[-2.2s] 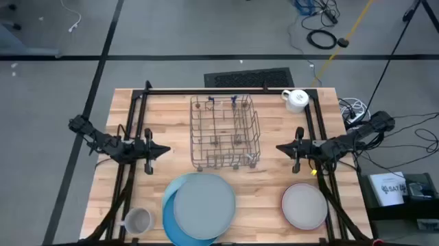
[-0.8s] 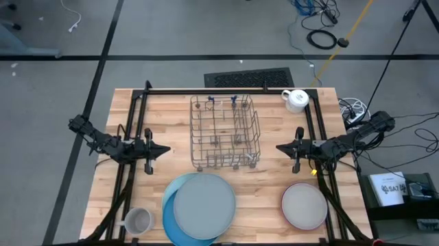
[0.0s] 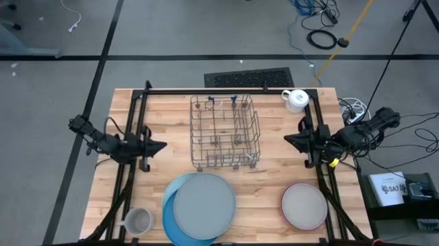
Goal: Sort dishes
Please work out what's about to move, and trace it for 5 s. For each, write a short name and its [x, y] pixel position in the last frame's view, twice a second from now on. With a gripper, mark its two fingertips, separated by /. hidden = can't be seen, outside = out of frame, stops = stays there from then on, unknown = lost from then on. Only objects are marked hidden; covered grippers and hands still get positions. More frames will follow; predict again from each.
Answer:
gray plate: [205, 206] [205, 206] [205, 206] [205, 206] [205, 206] [206, 208] [209, 214] [207, 210] [199, 194] [213, 148] [226, 108]
robot's left gripper: [166, 144]/[166, 144] [154, 139]/[154, 140] [149, 147]/[149, 147] [147, 148]/[147, 148] [147, 148]/[147, 149] [148, 149]/[148, 149] [149, 148]/[149, 149] [149, 148]/[149, 148] [149, 148]/[149, 148] [150, 146]/[150, 146] [151, 140]/[150, 140]
robot's right gripper: [283, 139]/[283, 139] [268, 173]/[268, 173] [234, 203]/[233, 199] [228, 202]/[234, 194] [230, 198]/[237, 192] [229, 194]/[232, 191] [230, 190]/[230, 190] [227, 184]/[227, 184] [221, 164]/[221, 164] [244, 117]/[244, 117] [261, 96]/[261, 96]

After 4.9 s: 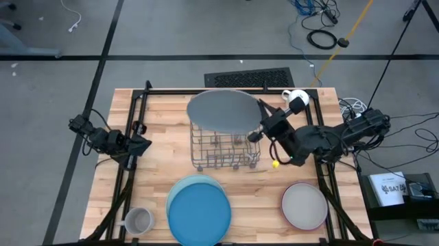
gray plate: [224, 111] [232, 92] [228, 88] [232, 85] [229, 90] [224, 90] [224, 85] [224, 86] [226, 92] stops
robot's left gripper: [151, 143]/[151, 143] [149, 137]/[149, 137] [151, 126]/[151, 130] [156, 113]/[158, 117] [150, 104]/[152, 109] stops
robot's right gripper: [259, 100]/[259, 100] [264, 85]/[264, 85] [255, 75]/[255, 75] [247, 66]/[247, 66] [236, 70]/[236, 70] [229, 70]/[229, 70] [230, 65]/[230, 65] [230, 67]/[230, 67] [229, 73]/[229, 73] [227, 76]/[227, 75] [225, 81]/[226, 73]

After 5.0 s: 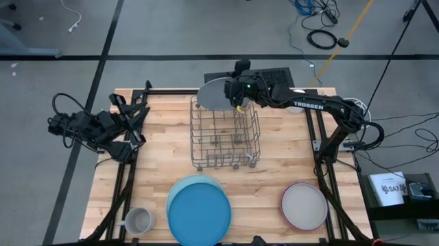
robot's left gripper: [149, 103]/[151, 108] [151, 105]/[153, 109] [151, 105]/[154, 110] [151, 105]/[154, 110] [155, 108]/[157, 113] [158, 115]/[160, 120] [165, 123]/[166, 128] [168, 125]/[168, 130] [171, 129]/[171, 133] [172, 131]/[172, 136] [176, 140]/[175, 144]
robot's right gripper: [225, 81]/[226, 73] [223, 77]/[225, 68] [223, 80]/[225, 70] [220, 96]/[223, 84] [219, 137]/[218, 125] [218, 164]/[216, 152] [214, 176]/[212, 164] [215, 190]/[212, 179] [225, 208]/[224, 199] [226, 213]/[229, 204] [225, 204]/[230, 196]

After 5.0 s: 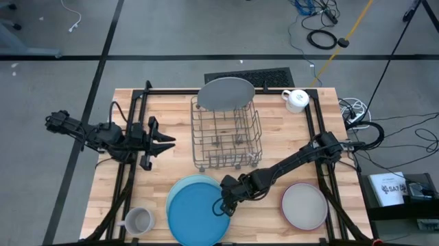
robot's right gripper: [225, 204]/[230, 196] [225, 205]/[230, 198] [226, 202]/[228, 200] [224, 198]/[224, 197] [223, 195]/[224, 194] [221, 194]/[223, 190] [216, 188]/[218, 183] [217, 193]/[219, 187] [217, 192]/[219, 187] [216, 189]/[216, 188] [212, 187]/[212, 187]

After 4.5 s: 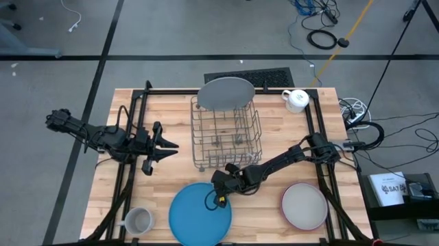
blue plate: [200, 215] [199, 215] [199, 214] [203, 213] [204, 213] [205, 213] [205, 213] [205, 213] [202, 209] [197, 204] [193, 198]
robot's right gripper: [216, 189]/[216, 188] [212, 187]/[212, 187] [210, 185]/[210, 185] [212, 183]/[213, 181] [207, 198]/[208, 191] [206, 184]/[206, 178] [207, 182]/[208, 177] [208, 181]/[208, 181] [206, 179]/[206, 179] [201, 176]/[201, 176] [196, 169]/[196, 169]

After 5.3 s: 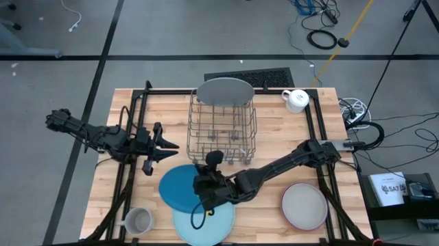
blue plate: [191, 190] [191, 184] [195, 176] [201, 203] [203, 213] stops
robot's left gripper: [179, 148]/[178, 152] [179, 154]/[178, 159] [179, 153]/[178, 157] [179, 152]/[178, 157] [179, 152]/[178, 157] [179, 153]/[178, 158] [177, 158]/[176, 163] stops
robot's right gripper: [196, 165]/[196, 165] [198, 163]/[198, 163] [199, 163]/[199, 163] [199, 168]/[199, 168] [213, 191]/[214, 188] [215, 190]/[217, 182] [212, 183]/[213, 175] [209, 183]/[210, 175] [210, 183]/[210, 178] [209, 181]/[209, 181] [208, 179]/[208, 179]

